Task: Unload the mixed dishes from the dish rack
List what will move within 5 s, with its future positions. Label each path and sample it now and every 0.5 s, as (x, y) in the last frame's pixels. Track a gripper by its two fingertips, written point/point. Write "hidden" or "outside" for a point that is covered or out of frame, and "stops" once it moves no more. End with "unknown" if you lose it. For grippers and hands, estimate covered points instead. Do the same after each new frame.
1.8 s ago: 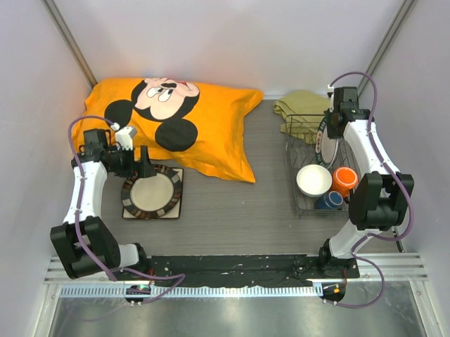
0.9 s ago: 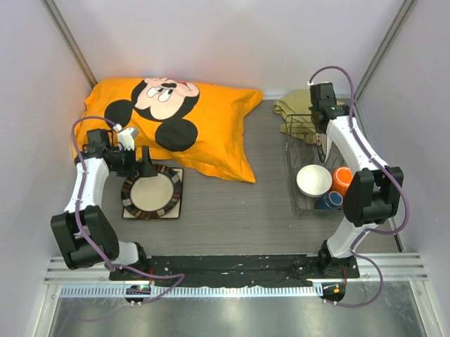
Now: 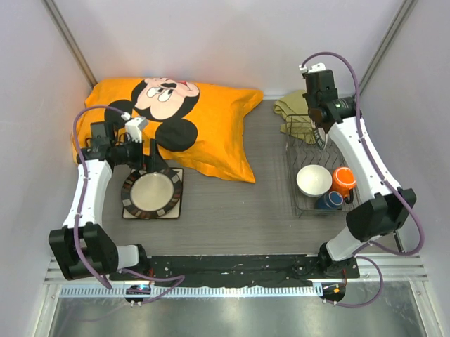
white plate with green lettered rim: (321, 128) (278, 131) (258, 158) (249, 170) (249, 170) (245, 169) (213, 165) (181, 162) (159, 170) (151, 178) (151, 182)
robot's left gripper: (150, 160)/(168, 165) (173, 151)/(189, 162) (201, 146)/(214, 165) (222, 147)/(233, 167) (231, 159)/(233, 163) (229, 163)/(230, 164) (201, 154)/(202, 155) (164, 168)/(166, 168) (143, 180)/(144, 179) (136, 186)/(138, 185) (135, 189)/(136, 189)
robot's right gripper: (325, 112)/(328, 112) (287, 121)/(289, 120) (260, 151)/(262, 149) (252, 159)/(253, 157) (252, 158)/(253, 156) (249, 167)/(256, 152) (254, 161)/(267, 142) (260, 158)/(275, 140) (262, 159)/(277, 142) stops

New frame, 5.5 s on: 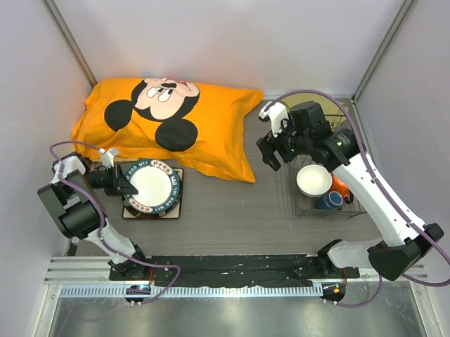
white bowl: (314, 180) (314, 180) (314, 180) (314, 180) (314, 180) (314, 180) (314, 180) (314, 180) (313, 180) (313, 174) (314, 157)
robot's left gripper: (136, 192)/(137, 192) (133, 194)/(138, 191) (127, 194)/(136, 191) (126, 193)/(137, 191) (121, 193)/(135, 191) (115, 178)/(134, 180) (133, 177)/(152, 182) (136, 177)/(155, 181) stops
robot's right gripper: (264, 159)/(280, 143) (265, 159)/(281, 143) (265, 160)/(281, 143) (265, 160)/(281, 144) (273, 161)/(291, 145) (307, 158)/(324, 149) (318, 169)/(334, 161) (319, 175)/(332, 168) (321, 177)/(326, 173) (324, 168)/(325, 168) (330, 147)/(331, 146)

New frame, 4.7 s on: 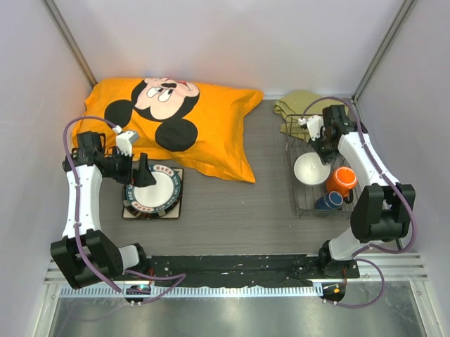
white bowl: (312, 168) (315, 146) (273, 163) (240, 175) (222, 181) (213, 182) (206, 181) stops
robot's left gripper: (137, 177)/(156, 181) (140, 175)/(158, 180) (145, 171)/(162, 173) (143, 167)/(161, 168) (143, 165)/(161, 167) (143, 167)/(161, 169) (143, 167)/(161, 169) (143, 167)/(161, 170) (144, 168)/(161, 170) (144, 168)/(162, 171) (142, 168)/(162, 174)
robot's right gripper: (325, 162)/(326, 162) (329, 138)/(330, 137) (280, 152)/(280, 151) (248, 163)/(248, 162) (228, 171)/(228, 171) (218, 174)/(219, 174) (212, 172)/(213, 172) (210, 173)/(212, 170) (213, 177)/(218, 168) (226, 162)/(233, 150) (294, 144)/(309, 134)

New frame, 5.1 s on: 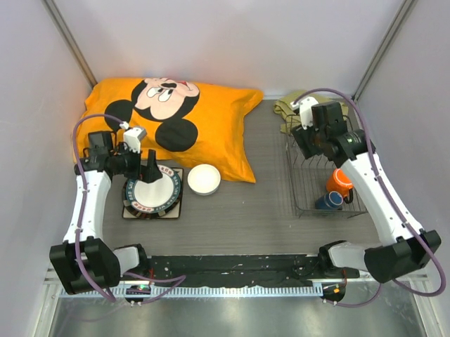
robot's right gripper: (307, 148)/(324, 139) (332, 180)/(349, 173) (325, 199)/(342, 191) (327, 204)/(344, 198) (325, 206)/(339, 199) (325, 206)/(338, 198) (324, 208)/(335, 198) (323, 209)/(334, 198) (321, 210)/(333, 199) (318, 210)/(331, 199) (321, 206)/(332, 197)

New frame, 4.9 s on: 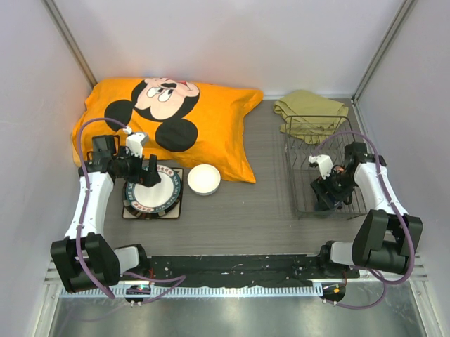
blue mug: (327, 201) (329, 187) (300, 163) (258, 150) (250, 149) (249, 148) (246, 150) (242, 153) (225, 145) (218, 153) (199, 188)
robot's left gripper: (141, 172)/(161, 179) (148, 169)/(166, 176) (183, 156)/(194, 165) (225, 150)/(232, 157) (241, 153)/(245, 158) (247, 152)/(247, 154) (249, 152)/(248, 152) (247, 156)/(246, 157) (226, 146)/(226, 146) (219, 154)/(220, 155) (202, 198)/(204, 200)
robot's right gripper: (320, 208)/(332, 199) (323, 190)/(335, 179) (291, 167)/(301, 153) (256, 155)/(266, 141) (248, 156)/(258, 142) (247, 156)/(257, 142) (245, 159)/(254, 144) (245, 165)/(253, 150) (255, 170)/(269, 149) (262, 170)/(279, 149) (267, 167)/(285, 147)

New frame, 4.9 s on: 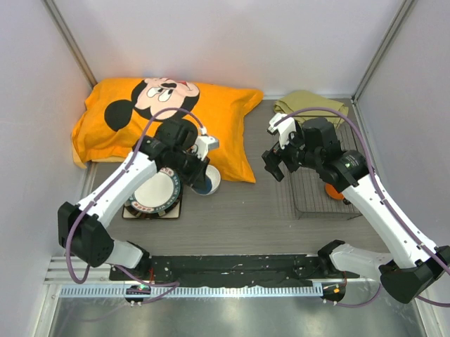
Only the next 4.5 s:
blue mug: (200, 183) (196, 204) (196, 206) (197, 208) (197, 211) stops
robot's left gripper: (204, 186)/(206, 188) (199, 209)/(200, 212) (196, 213)/(198, 215) (200, 214)/(202, 216) (201, 216)/(202, 218) (201, 218)/(203, 220) (198, 211)/(207, 225) (199, 198)/(211, 219) (198, 181)/(211, 204) (190, 166)/(204, 187)
robot's right gripper: (266, 167)/(284, 146) (268, 171)/(286, 151) (268, 171)/(286, 151) (269, 171)/(286, 151) (269, 171)/(287, 151) (269, 172)/(287, 151) (276, 175)/(294, 155) (304, 170)/(327, 154) (329, 179)/(353, 169) (340, 198)/(363, 189)

